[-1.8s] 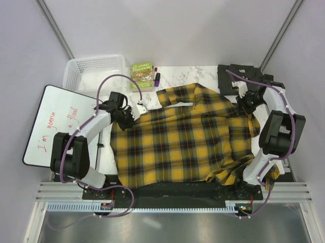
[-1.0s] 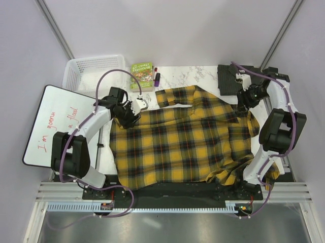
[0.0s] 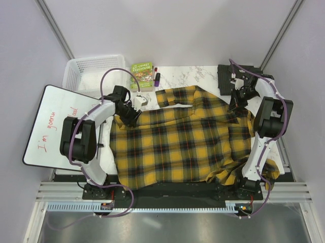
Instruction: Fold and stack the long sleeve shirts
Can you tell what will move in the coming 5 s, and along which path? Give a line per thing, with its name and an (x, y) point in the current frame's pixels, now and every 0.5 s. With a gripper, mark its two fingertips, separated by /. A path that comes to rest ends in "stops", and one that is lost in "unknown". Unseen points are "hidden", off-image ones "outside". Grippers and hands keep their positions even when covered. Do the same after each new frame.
robot's left gripper: (133, 123)/(136, 126) (122, 117)/(128, 120) (121, 122)/(128, 123) (124, 119)/(130, 120) (127, 120)/(127, 120) (124, 128)/(127, 129) (121, 114)/(133, 118) (127, 113)/(137, 119) (128, 114)/(138, 120) (128, 114)/(138, 120) (127, 103)/(137, 109)
robot's right gripper: (228, 111)/(228, 111) (230, 111)/(230, 111) (231, 112)/(231, 112) (231, 112)/(231, 112) (233, 114)/(233, 114) (232, 123)/(235, 121) (224, 89)/(233, 84) (188, 94)/(196, 87) (173, 95)/(182, 87) (174, 91)/(178, 88) (180, 89)/(180, 89)

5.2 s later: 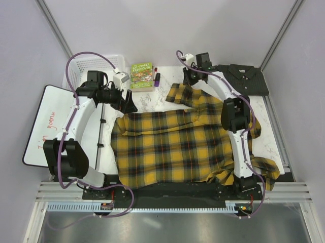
robot's left gripper: (127, 103)/(137, 110) (130, 104)/(139, 110) (133, 106)/(143, 112) (136, 121)/(145, 127) (141, 130)/(147, 138) (127, 119)/(135, 125) (127, 116)/(134, 121) (127, 114)/(134, 118) stops
robot's right gripper: (184, 84)/(184, 84) (208, 64)/(208, 64) (211, 95)/(211, 95) (188, 134)/(195, 124) (189, 131)/(189, 122) (188, 145)/(186, 137) (198, 130)/(198, 130) (223, 166)/(219, 157) (198, 155)/(197, 145) (191, 155)/(192, 146) (190, 159)/(191, 152)

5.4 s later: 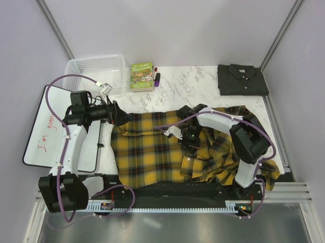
robot's left gripper: (126, 113)/(134, 118) (128, 114)/(135, 120) (155, 130)/(160, 143) (175, 137)/(180, 154) (177, 137)/(183, 152) (186, 141)/(186, 141) (207, 186)/(207, 186) (196, 204)/(196, 204) (199, 199)/(199, 199) (192, 146)/(192, 146) (164, 122)/(164, 122)
robot's right gripper: (191, 156)/(191, 156) (192, 149)/(192, 149) (187, 131)/(187, 131) (187, 131)/(187, 131) (186, 131)/(186, 131) (190, 131)/(192, 122) (213, 105)/(218, 99) (215, 134)/(217, 132) (211, 129)/(214, 128) (212, 135)/(216, 132) (218, 127)/(225, 121)

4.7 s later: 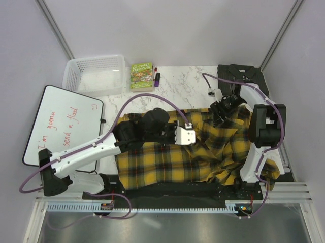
yellow plaid long sleeve shirt: (186, 146) (186, 146) (186, 146) (186, 146) (186, 146) (186, 146) (186, 146) (187, 142) (188, 139) (188, 139) (189, 136)
robot's left gripper: (182, 133)/(182, 133) (156, 124)/(156, 124) (144, 126)/(144, 126) (143, 125)/(143, 125) (138, 126)/(138, 126) (131, 126)/(136, 130) (132, 123)/(138, 128) (132, 127)/(137, 130) (131, 116)/(138, 119) (132, 121)/(139, 125) (130, 119)/(137, 122)
robot's right gripper: (214, 126)/(219, 122) (221, 127)/(228, 120) (225, 122)/(230, 116) (229, 122)/(230, 121) (227, 118)/(232, 113) (229, 119)/(233, 114) (224, 116)/(227, 112) (222, 122)/(225, 119) (224, 105)/(228, 100) (232, 118)/(237, 115) (233, 115)/(238, 111)

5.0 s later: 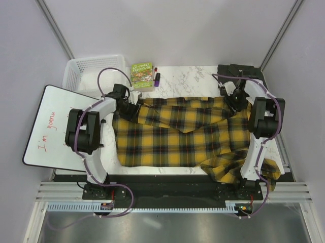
robot's left gripper: (130, 119)/(137, 122) (130, 119)/(137, 126) (130, 143)/(136, 153) (129, 147)/(134, 158) (132, 158)/(132, 168) (132, 157)/(132, 168) (133, 156)/(133, 168) (132, 155)/(132, 168) (132, 156)/(133, 169) (132, 155)/(133, 168) (131, 157)/(131, 165)
robot's right gripper: (233, 115)/(239, 111) (240, 122)/(250, 111) (245, 160)/(252, 149) (248, 165)/(248, 165) (252, 146)/(252, 146) (251, 172)/(255, 159) (252, 164)/(252, 164) (250, 158)/(257, 145) (244, 174)/(249, 167) (246, 141)/(246, 141) (247, 134)/(247, 134)

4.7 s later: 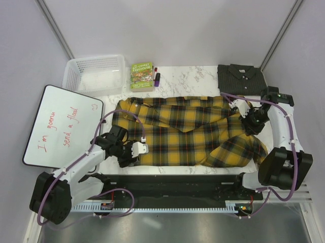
yellow plaid long sleeve shirt: (188, 132) (188, 132) (187, 128) (188, 122) (189, 119) (188, 118) (187, 118) (186, 118) stops
robot's left gripper: (132, 155)/(133, 165) (130, 159)/(130, 168) (129, 161)/(129, 161) (132, 143)/(132, 143) (132, 129)/(132, 129) (131, 125)/(131, 125) (132, 123)/(132, 123) (132, 122)/(132, 122) (132, 122)/(132, 122) (131, 122)/(131, 122) (130, 124)/(130, 124)
robot's right gripper: (246, 134)/(246, 134) (248, 133)/(248, 133) (252, 120)/(252, 120) (256, 98)/(256, 98) (239, 84)/(239, 84) (228, 71)/(228, 71) (226, 76)/(226, 76) (216, 72)/(216, 72) (206, 71)/(206, 71) (206, 69)/(206, 69) (205, 74)/(209, 63)

